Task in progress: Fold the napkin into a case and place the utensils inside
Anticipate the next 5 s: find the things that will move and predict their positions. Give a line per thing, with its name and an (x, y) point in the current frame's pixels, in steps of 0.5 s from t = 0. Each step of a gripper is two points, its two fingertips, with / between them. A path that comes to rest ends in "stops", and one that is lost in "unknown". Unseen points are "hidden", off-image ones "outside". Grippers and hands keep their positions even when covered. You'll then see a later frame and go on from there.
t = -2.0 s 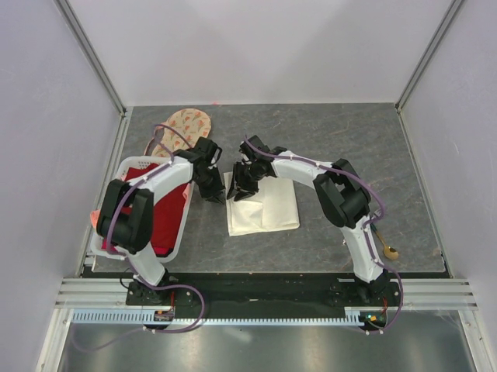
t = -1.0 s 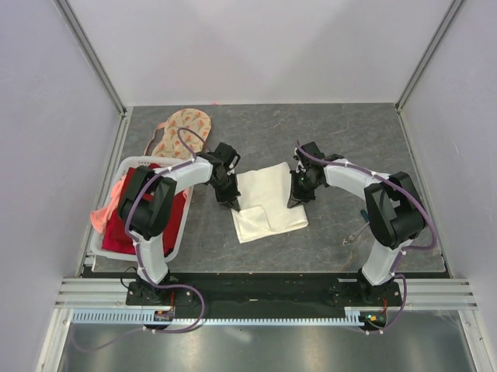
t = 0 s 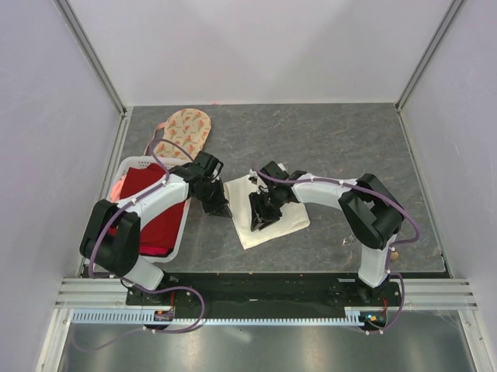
cream cloth napkin: (267, 206) (267, 206) (268, 206) (267, 207) (265, 206) (265, 206) (264, 206) (263, 207) (268, 209) (274, 212) (275, 212)
robot's left gripper: (232, 215)/(232, 215) (243, 222)/(243, 222) (242, 221)/(242, 221) (237, 187)/(237, 187) (228, 193)/(228, 193) (229, 184)/(229, 184) (225, 187)/(225, 187) (227, 186)/(227, 186) (227, 200)/(227, 200) (248, 234)/(248, 234) (246, 220)/(246, 220)
robot's right gripper: (253, 228)/(260, 227) (288, 210)/(295, 211) (300, 211)/(305, 212) (305, 221)/(307, 221) (278, 168)/(281, 169) (277, 167)/(280, 168) (282, 166)/(286, 168) (299, 205)/(303, 206) (307, 215)/(308, 216) (314, 172)/(322, 174) (311, 226)/(320, 229)

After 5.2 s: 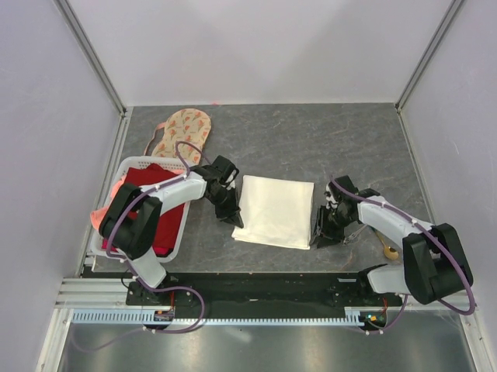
robot's left gripper: (243, 226)/(243, 226) (238, 239)/(238, 239) (238, 239)/(238, 239) (239, 240)/(239, 240) (240, 240)/(240, 240) (241, 240)/(241, 240) (239, 239)/(239, 239) (234, 231)/(236, 230) (233, 235)/(234, 235) stops
robot's right gripper: (310, 243)/(317, 245) (304, 243)/(308, 245) (304, 247)/(307, 248) (306, 246)/(306, 246) (288, 219)/(288, 219) (261, 189)/(261, 189) (256, 186)/(256, 186) (255, 185)/(256, 186) (251, 185)/(258, 188) (245, 185)/(250, 186) (249, 185)/(253, 185)

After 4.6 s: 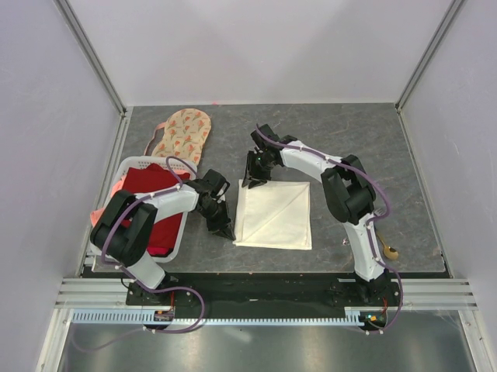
robot's left gripper: (234, 238)/(234, 238) (235, 238)/(235, 238) (235, 238)/(235, 238) (235, 238)/(235, 238) (236, 238)/(236, 238) (236, 239)/(236, 239) (237, 239)/(237, 239) (231, 225)/(236, 224) (259, 211)/(261, 211) (264, 217)/(264, 217) (255, 227)/(255, 227)
robot's right gripper: (245, 185)/(250, 186) (249, 186)/(253, 186) (247, 188)/(253, 188) (245, 190)/(248, 190) (247, 187)/(247, 187) (242, 180)/(242, 180) (242, 182)/(242, 182) (240, 173)/(256, 173) (279, 189)/(296, 191) (278, 211)/(280, 212) (271, 208)/(272, 208)

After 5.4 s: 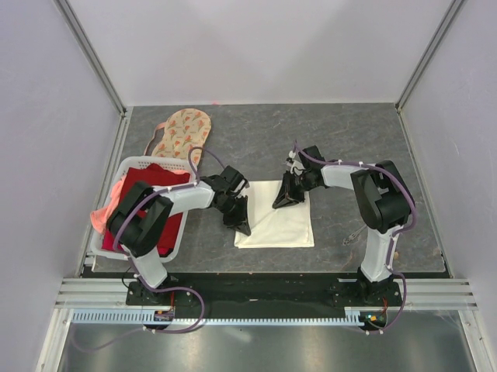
cream cloth napkin: (274, 214) (272, 216) (271, 218) (271, 218) (271, 218) (274, 216) (280, 213) (284, 212) stops
robot's left gripper: (249, 233)/(249, 233) (250, 225)/(250, 225) (242, 236)/(242, 236) (238, 241)/(239, 241) (232, 215)/(237, 213) (229, 207)/(233, 205) (227, 212)/(231, 210) (225, 217)/(229, 214) (223, 219)/(227, 216) stops
robot's right gripper: (275, 206)/(275, 206) (275, 197)/(277, 197) (284, 193)/(286, 194) (292, 181)/(294, 181) (300, 184)/(310, 186) (304, 231)/(311, 231) (319, 208)/(331, 208) (261, 246)/(272, 236) (259, 253)/(265, 247) (263, 255)/(269, 248) (266, 253)/(270, 250)

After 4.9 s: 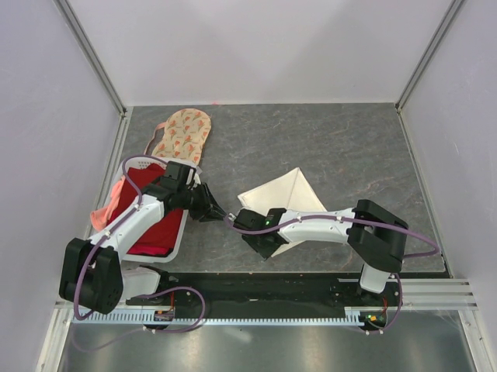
cream cloth napkin: (285, 212) (284, 212) (284, 212) (285, 212) (284, 213) (284, 212) (285, 209) (285, 208) (284, 208) (256, 207) (233, 209)
robot's left gripper: (223, 217)/(226, 215) (222, 218)/(225, 216) (222, 218)/(225, 216) (220, 218)/(223, 216) (221, 219)/(225, 216) (231, 210)/(245, 196) (236, 208)/(249, 196) (243, 205)/(248, 200) (244, 192)/(244, 192) (214, 154)/(214, 154) (243, 169)/(243, 169)
robot's right gripper: (265, 255)/(271, 249) (260, 251)/(268, 243) (262, 252)/(272, 242) (266, 255)/(273, 247) (269, 250)/(269, 250) (270, 242)/(270, 242) (269, 235)/(269, 235) (270, 234)/(270, 234) (267, 232)/(267, 232) (206, 218)/(206, 218) (240, 230)/(240, 230)

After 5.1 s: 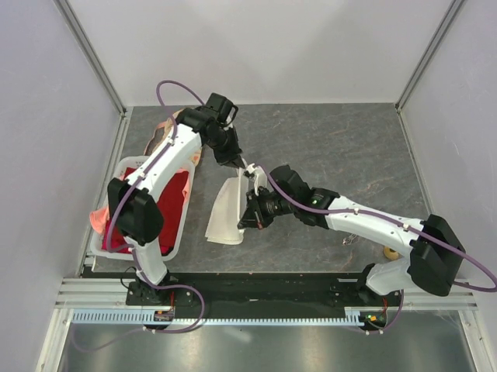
cream cloth napkin: (231, 209) (208, 191) (209, 188) (239, 202) (259, 210) (265, 212) stops
robot's left gripper: (243, 166)/(243, 166) (207, 142)/(207, 142) (203, 138)/(203, 138) (245, 174)/(245, 174) (279, 176)/(300, 172) (270, 172)/(282, 169) (282, 207)/(298, 207) (292, 187)/(308, 188) (294, 178)/(309, 182) (296, 185)/(311, 191) (299, 186)/(310, 191)
robot's right gripper: (239, 227)/(239, 227) (207, 206)/(207, 206) (200, 209)/(200, 209) (242, 237)/(242, 237) (276, 258)/(292, 252) (309, 223)/(331, 229) (310, 195)/(318, 198) (312, 193)/(315, 195) (311, 191)/(312, 192) (311, 217)/(313, 218) (308, 222)/(310, 222)

